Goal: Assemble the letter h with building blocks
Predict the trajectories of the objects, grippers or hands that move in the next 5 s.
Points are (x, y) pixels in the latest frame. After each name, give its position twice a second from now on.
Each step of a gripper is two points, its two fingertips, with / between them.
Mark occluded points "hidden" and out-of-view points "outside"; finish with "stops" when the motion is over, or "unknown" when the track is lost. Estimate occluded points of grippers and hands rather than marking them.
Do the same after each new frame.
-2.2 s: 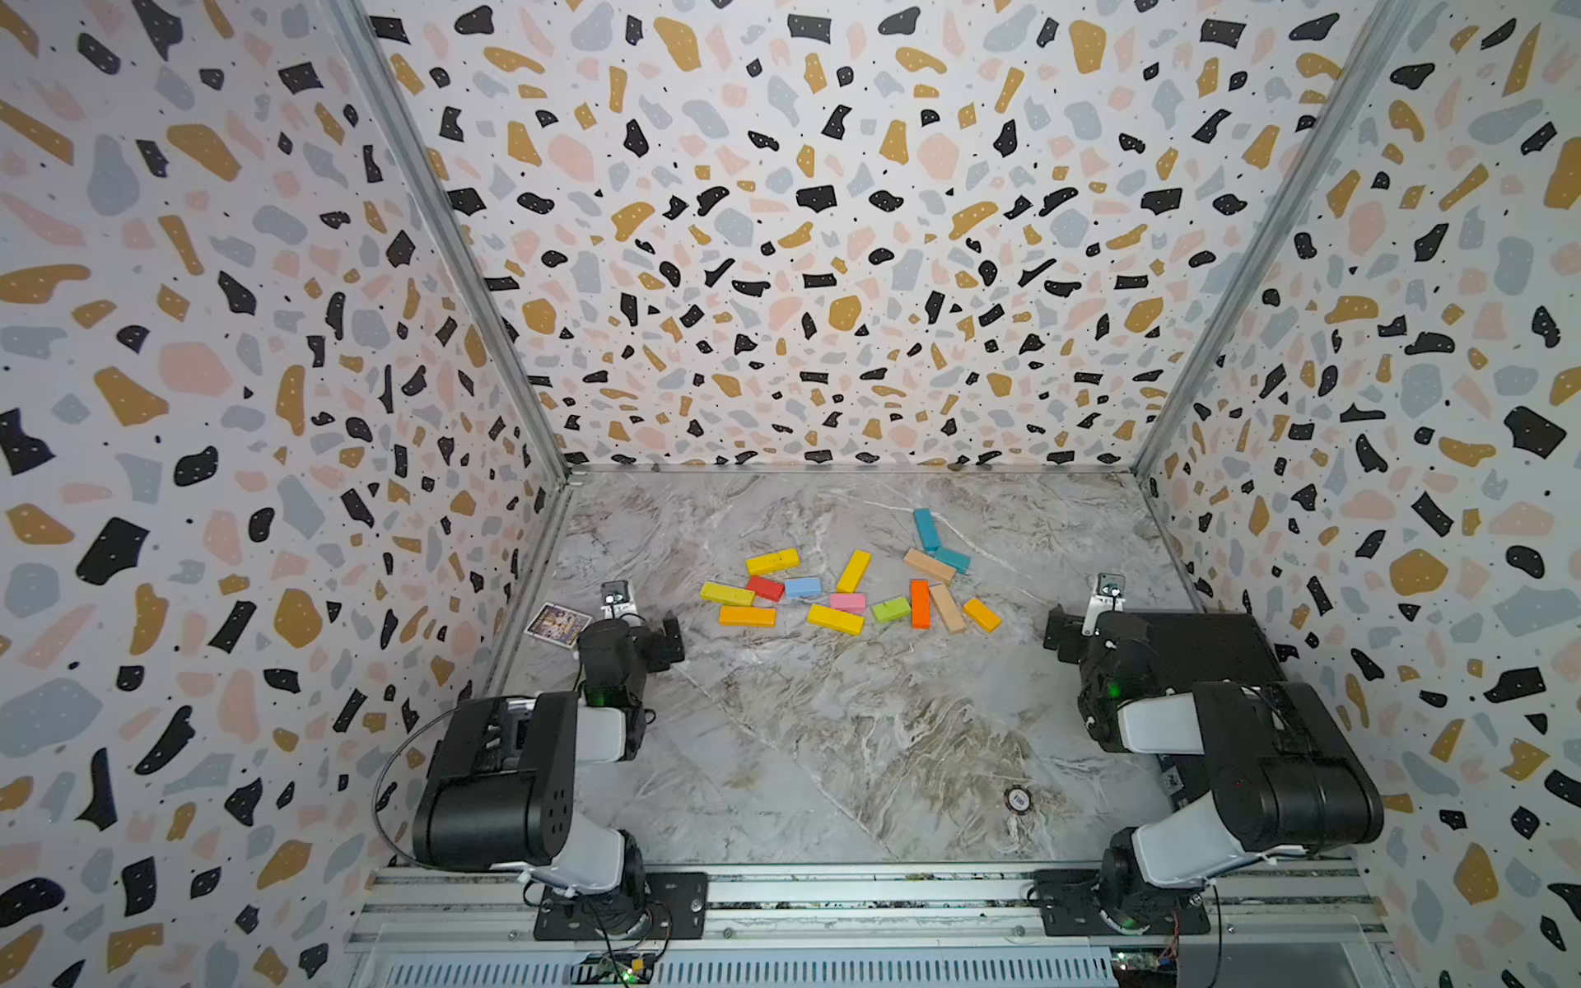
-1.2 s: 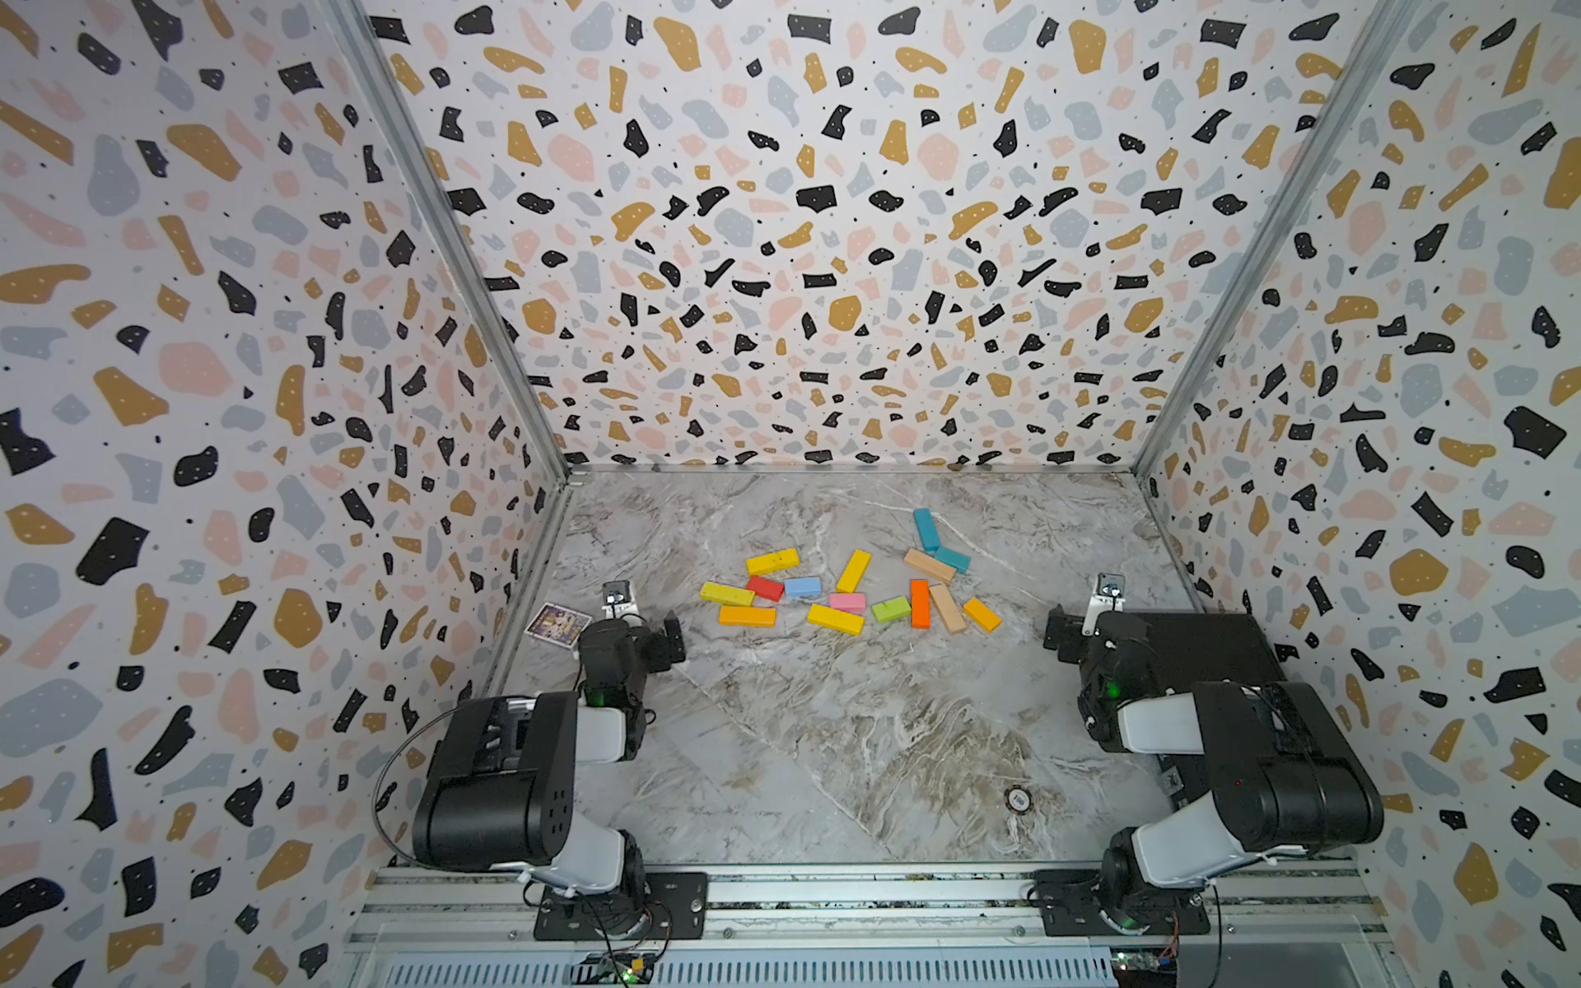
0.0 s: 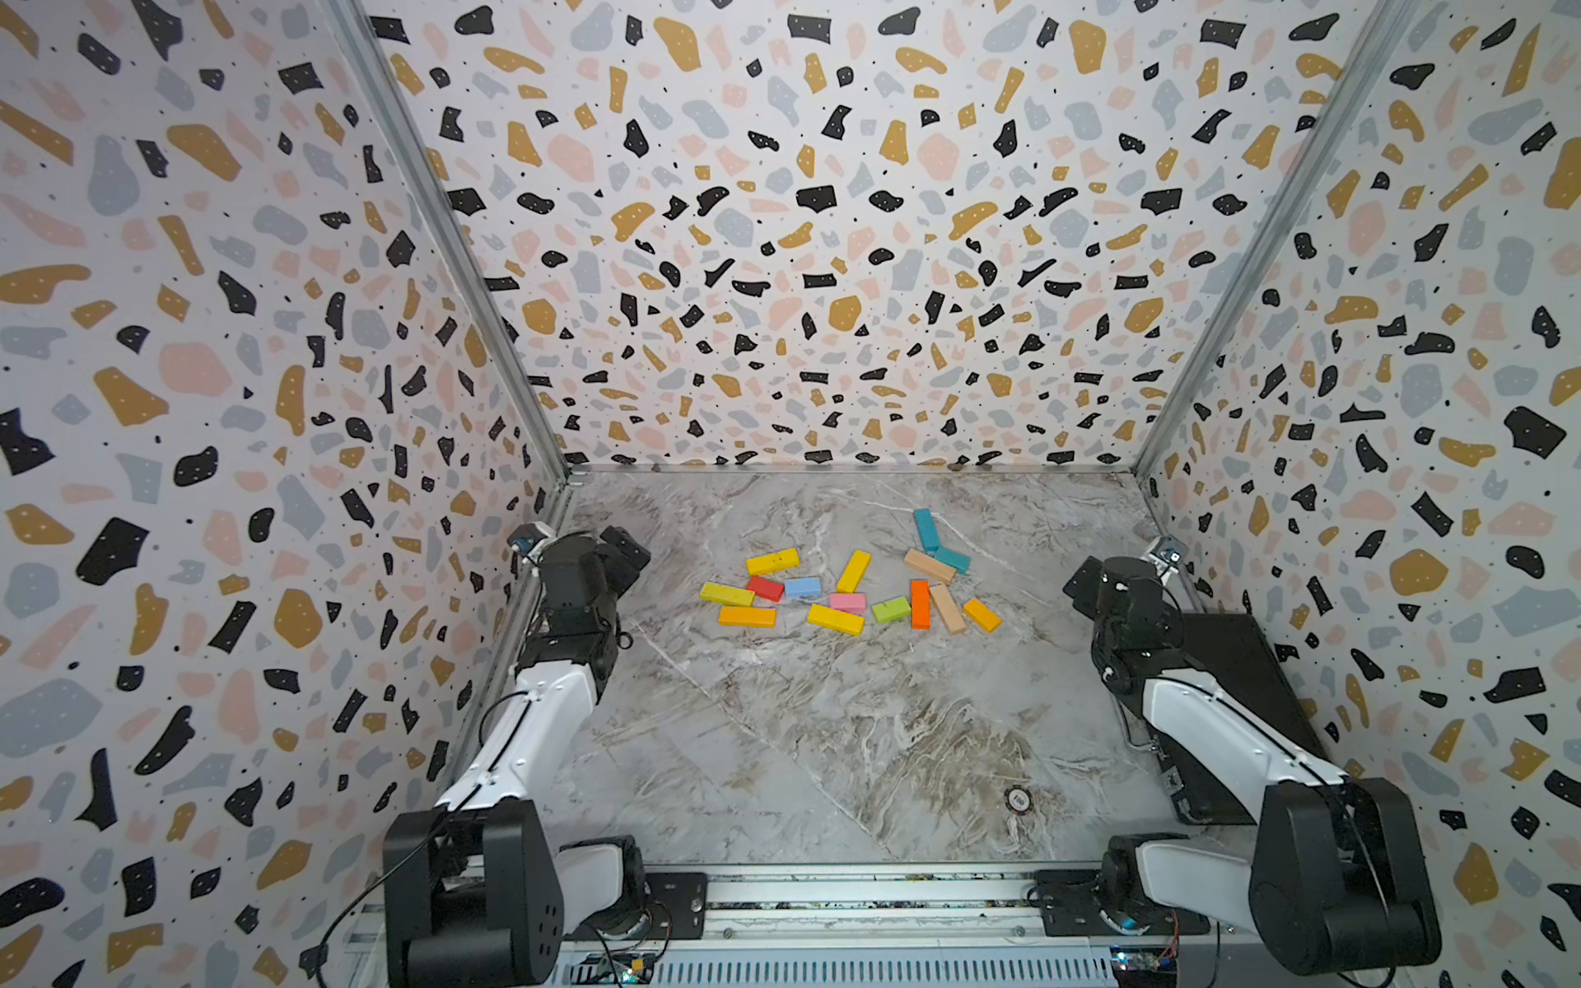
robot's left gripper: (580, 579)/(623, 533) (624, 566)/(654, 520) (722, 560)/(766, 536) (745, 637)/(794, 618) (727, 647)/(777, 627) (716, 626)/(763, 600) (728, 631)/(769, 605) (734, 632)/(768, 609) (742, 646)/(765, 638) (733, 668)/(773, 664) (739, 643)/(766, 645)
robot's right gripper: (1093, 566)/(1147, 599) (1033, 566)/(1073, 597) (964, 618)/(1005, 634) (948, 664)/(992, 671) stops

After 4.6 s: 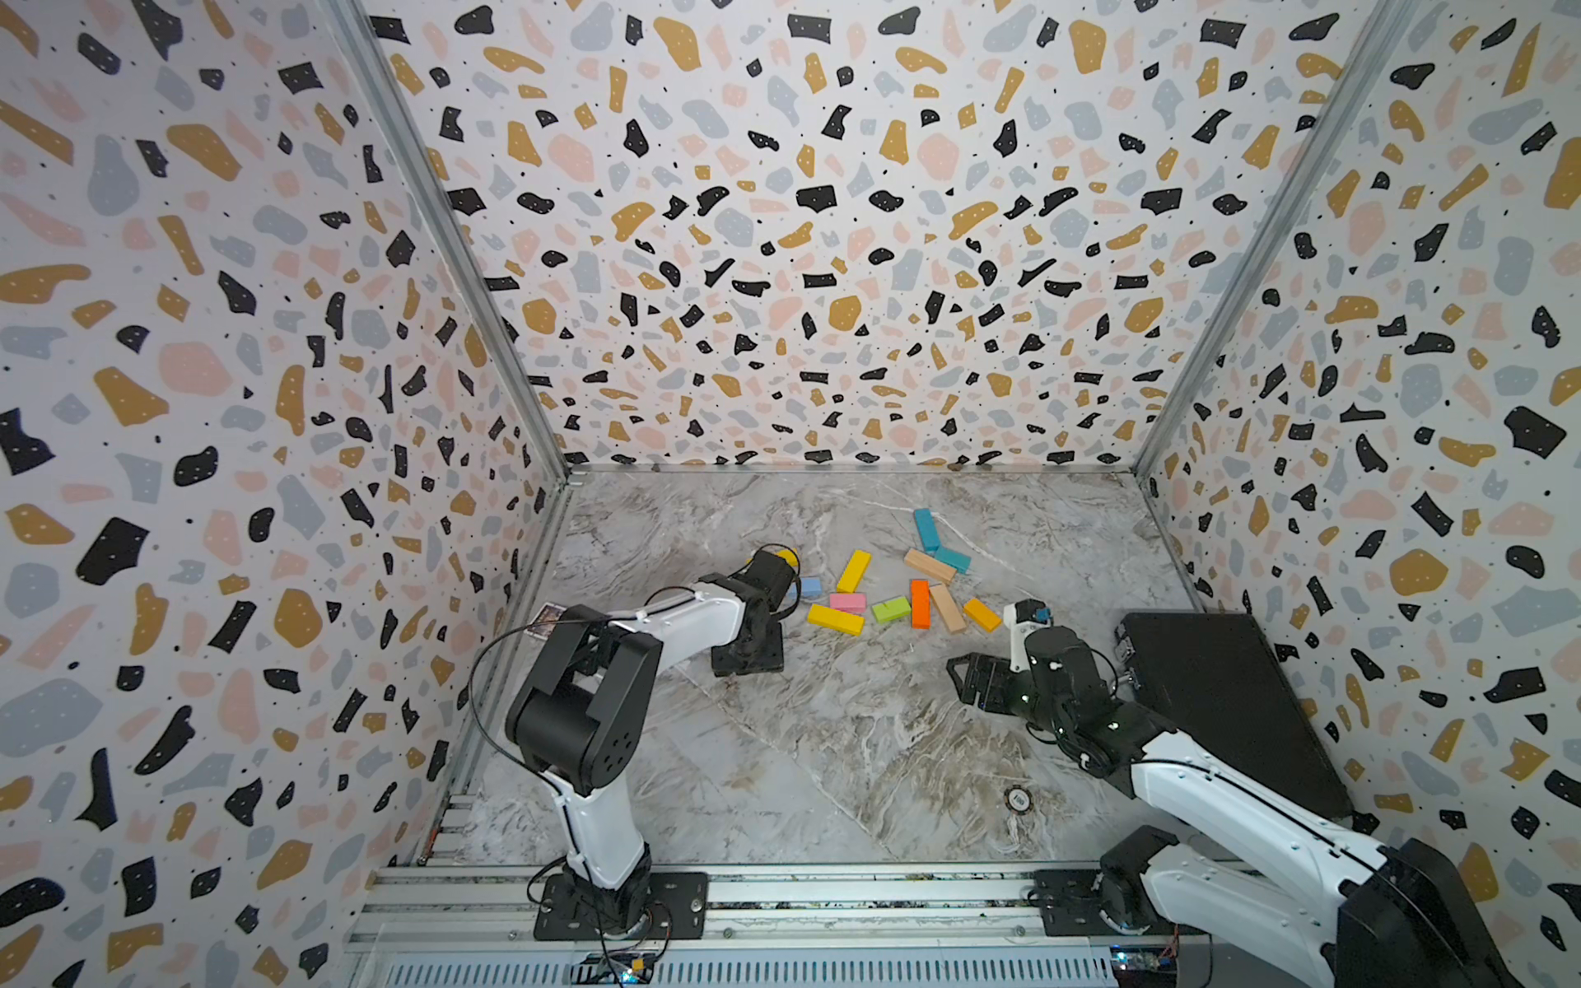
robot's left gripper: (733, 666)/(769, 664) (742, 642)/(764, 644) (726, 660)/(744, 662) (709, 652)/(753, 655) (713, 649)/(757, 651) (725, 646)/(760, 647) (720, 644)/(764, 645) (749, 567)/(806, 563) (747, 592)/(799, 594) stops

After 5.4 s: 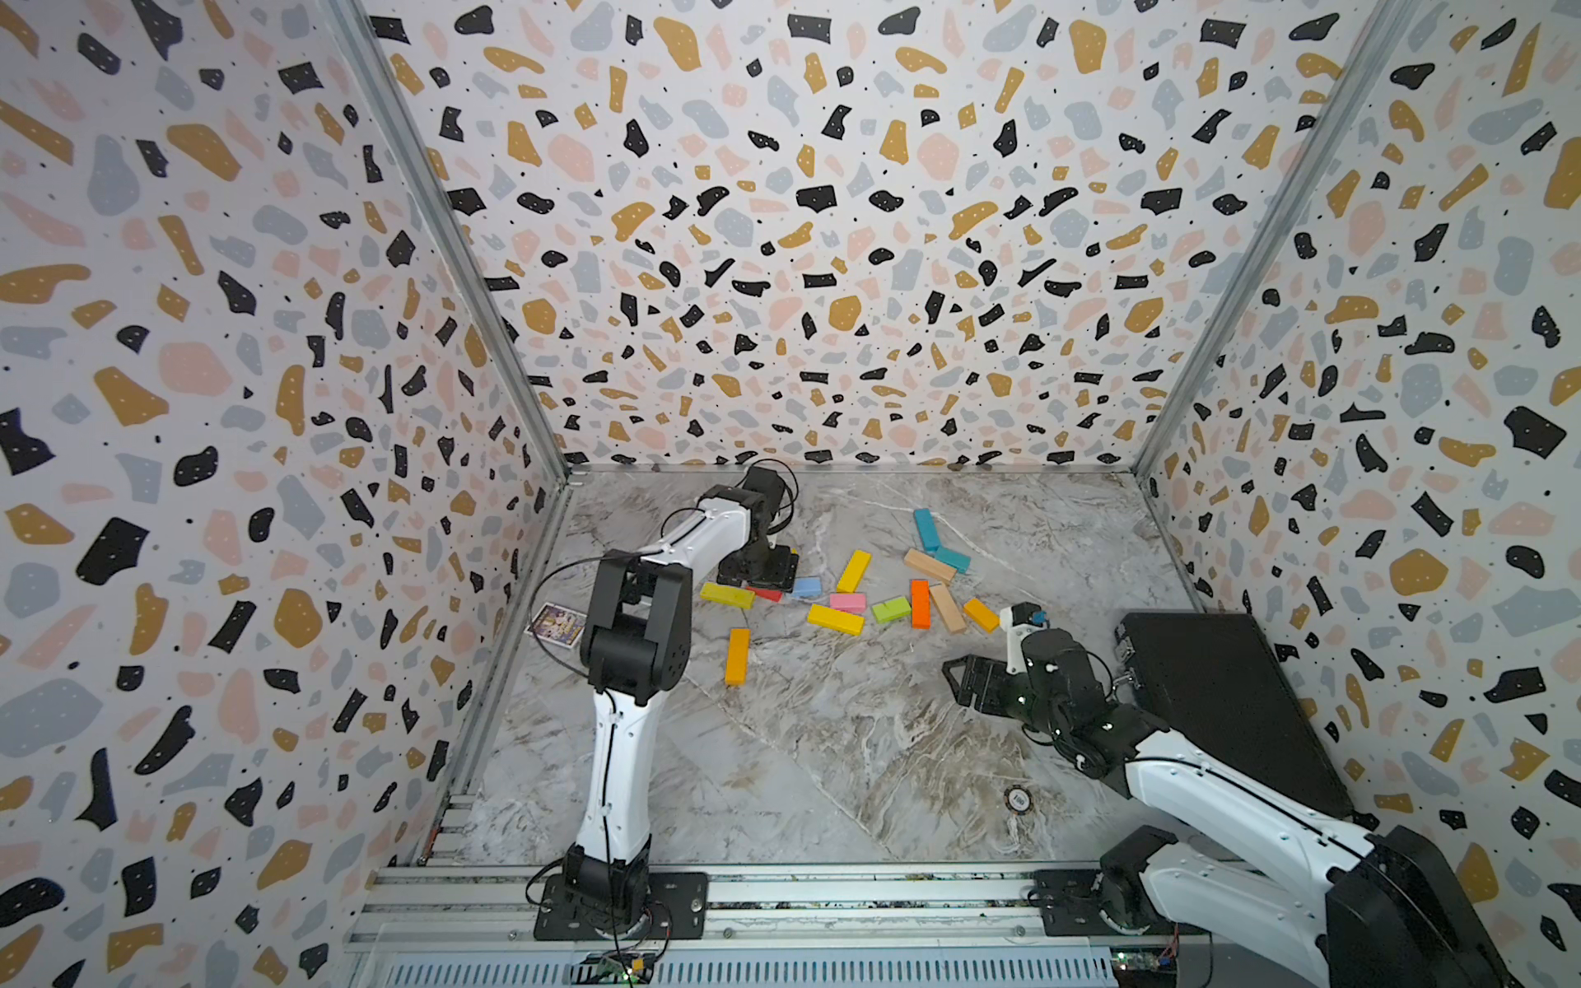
robot's left gripper: (745, 583)/(790, 590) (738, 581)/(787, 590) (747, 591)/(794, 602) (746, 584)/(794, 598) (740, 582)/(789, 597) (744, 584)/(788, 600) (757, 587)/(790, 598) (755, 578)/(793, 584) (726, 691)/(766, 691) (725, 722)/(765, 720) (721, 719)/(760, 717)

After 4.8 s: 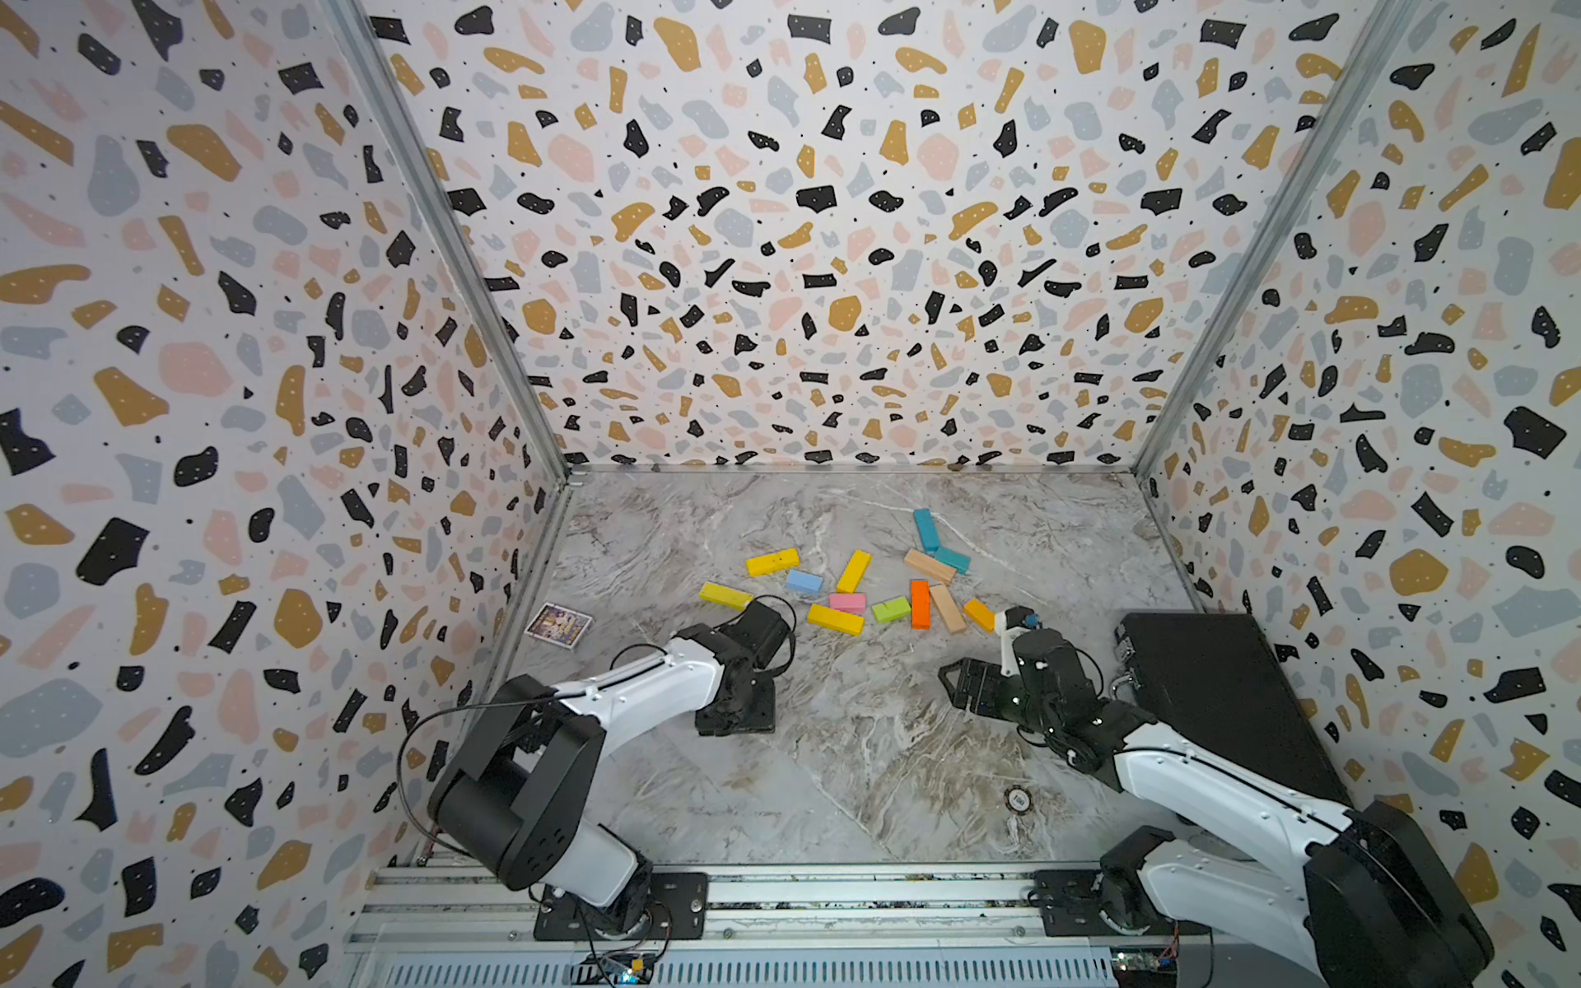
robot's left gripper: (722, 724)/(762, 723) (723, 708)/(761, 707) (723, 704)/(761, 704) (721, 701)/(759, 701) (721, 699)/(760, 699) (713, 699)/(769, 699) (729, 678)/(788, 670) (744, 714)/(801, 703) stops

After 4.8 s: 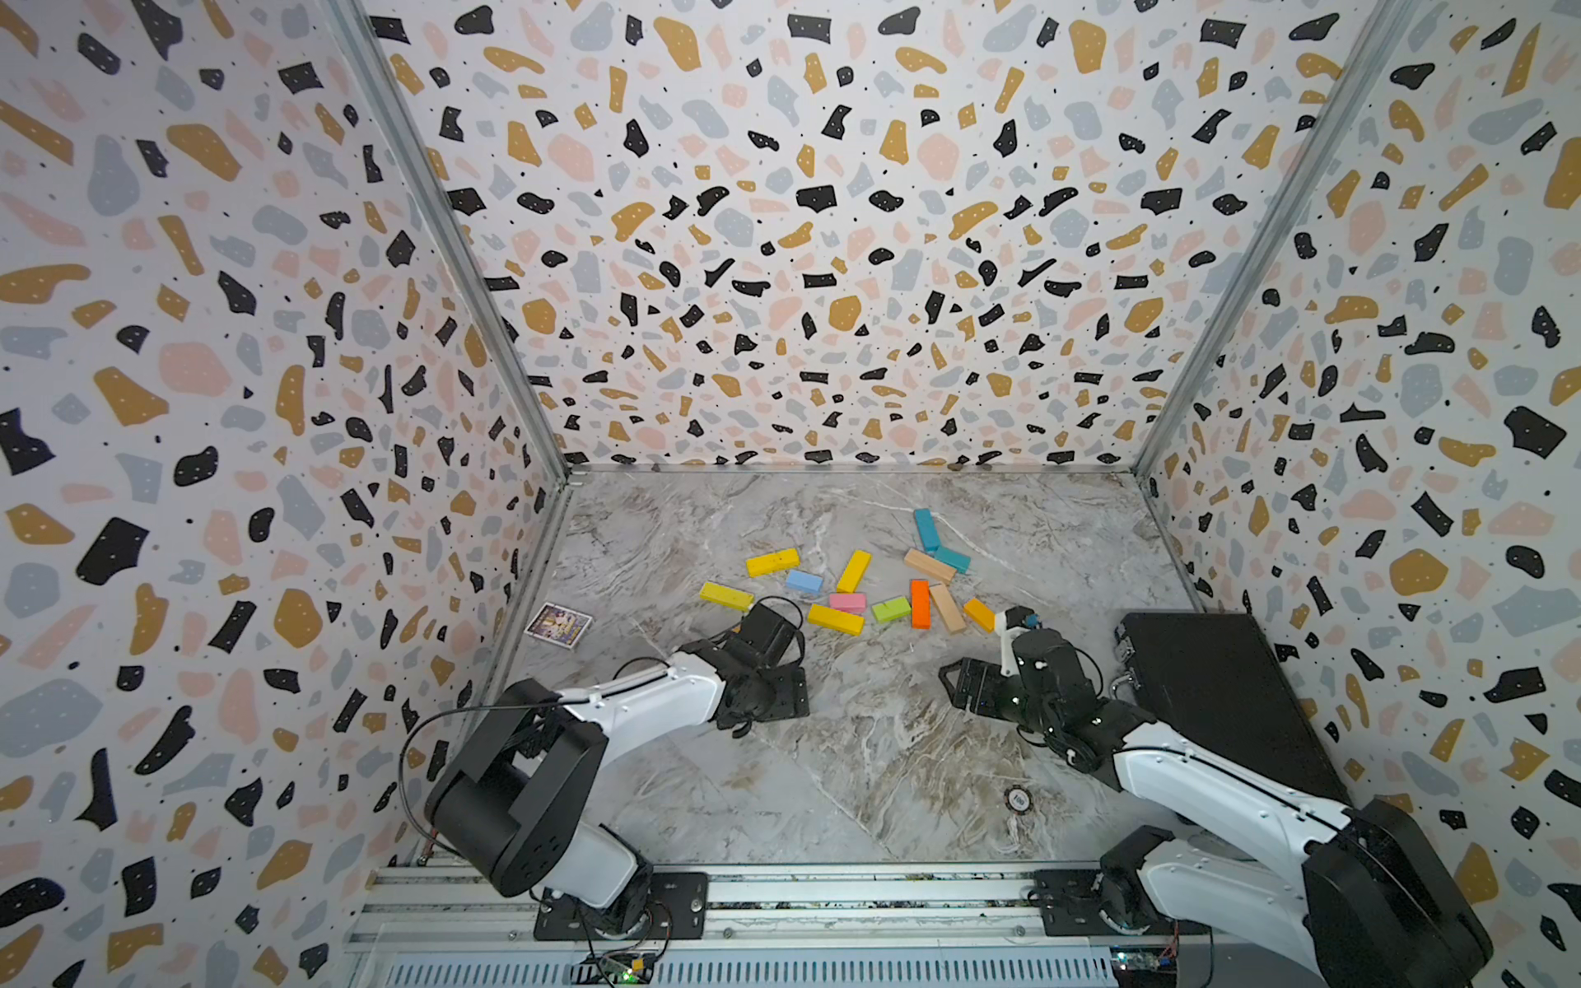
robot's left gripper: (746, 711)/(801, 702) (746, 710)/(802, 702) (744, 652)/(808, 645) (717, 667)/(784, 664) (719, 702)/(781, 701) (723, 700)/(784, 699) (727, 709)/(787, 707) stops
robot's right gripper: (941, 673)/(983, 683) (941, 673)/(983, 683) (939, 670)/(980, 678) (917, 636)/(955, 644) (893, 612)/(930, 616) (860, 603)/(901, 599) (872, 588)/(912, 583) (864, 599)/(905, 590) (868, 604)/(909, 593) (869, 604)/(907, 595) (864, 614)/(902, 604)

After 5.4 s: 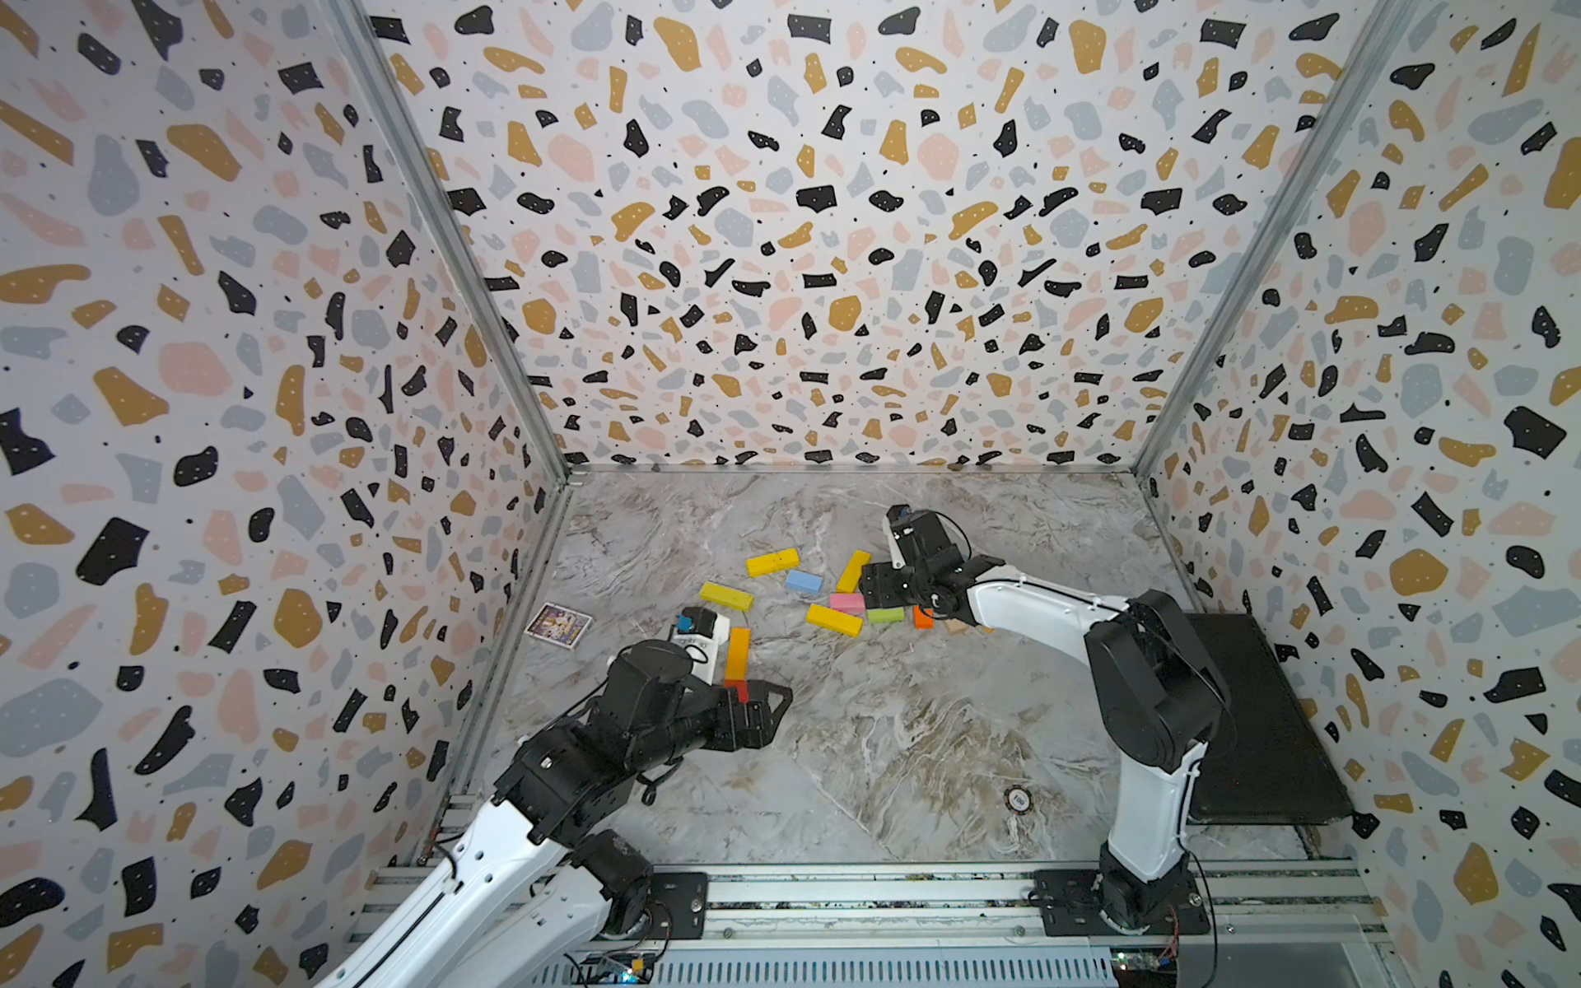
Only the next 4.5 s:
lime green block: (887, 613) hidden hidden hidden hidden hidden hidden hidden hidden (790, 694)
robot's left gripper: (732, 694)/(791, 697) (728, 702)/(787, 706) (730, 703)/(789, 708) (731, 703)/(790, 708) (725, 705)/(783, 711) (706, 701)/(765, 709) (696, 706)/(756, 714) stops
robot's right gripper: (858, 584)/(901, 578) (857, 605)/(893, 603) (864, 614)/(908, 613) (865, 614)/(902, 610) (868, 625)/(903, 619) (796, 708)/(833, 696) (779, 701)/(817, 693) (774, 697)/(811, 690) (767, 695)/(811, 688) (773, 675)/(823, 666)

